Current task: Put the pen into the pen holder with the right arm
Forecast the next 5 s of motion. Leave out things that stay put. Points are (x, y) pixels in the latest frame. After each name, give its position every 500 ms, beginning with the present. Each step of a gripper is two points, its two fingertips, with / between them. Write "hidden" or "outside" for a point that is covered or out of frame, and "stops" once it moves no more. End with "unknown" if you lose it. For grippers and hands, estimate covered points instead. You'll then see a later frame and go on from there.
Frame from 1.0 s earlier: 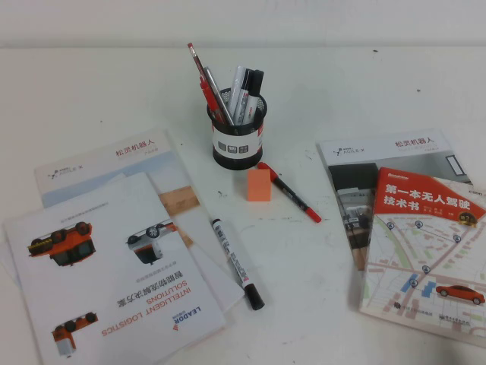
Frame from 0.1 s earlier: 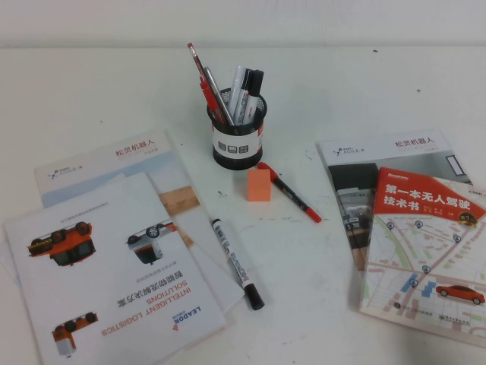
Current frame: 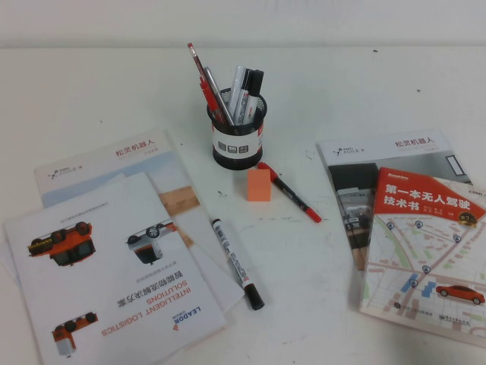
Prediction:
white marker with black cap: (238, 264) (238, 264) (238, 264) (238, 264) (238, 264) (238, 264) (246, 255) (246, 197) (239, 115) (233, 44) (245, 91)
black robot gripper: outside outside outside (406, 234)/(428, 228) (295, 246)/(314, 228) (247, 260)/(269, 241) (241, 261)/(257, 247) (238, 202)/(251, 194) (230, 119)/(244, 114) (223, 42)/(239, 40) (247, 43)/(271, 36)

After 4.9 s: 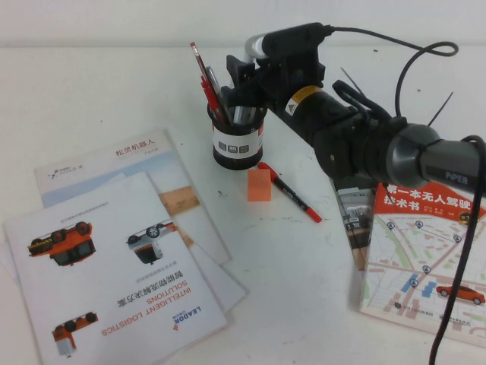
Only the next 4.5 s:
black robot gripper: (229, 56)/(255, 49) (295, 8)/(315, 1) (349, 39)/(363, 34) (391, 66)/(402, 61) (413, 85)/(423, 80) (421, 97)/(430, 93) outside outside outside outside

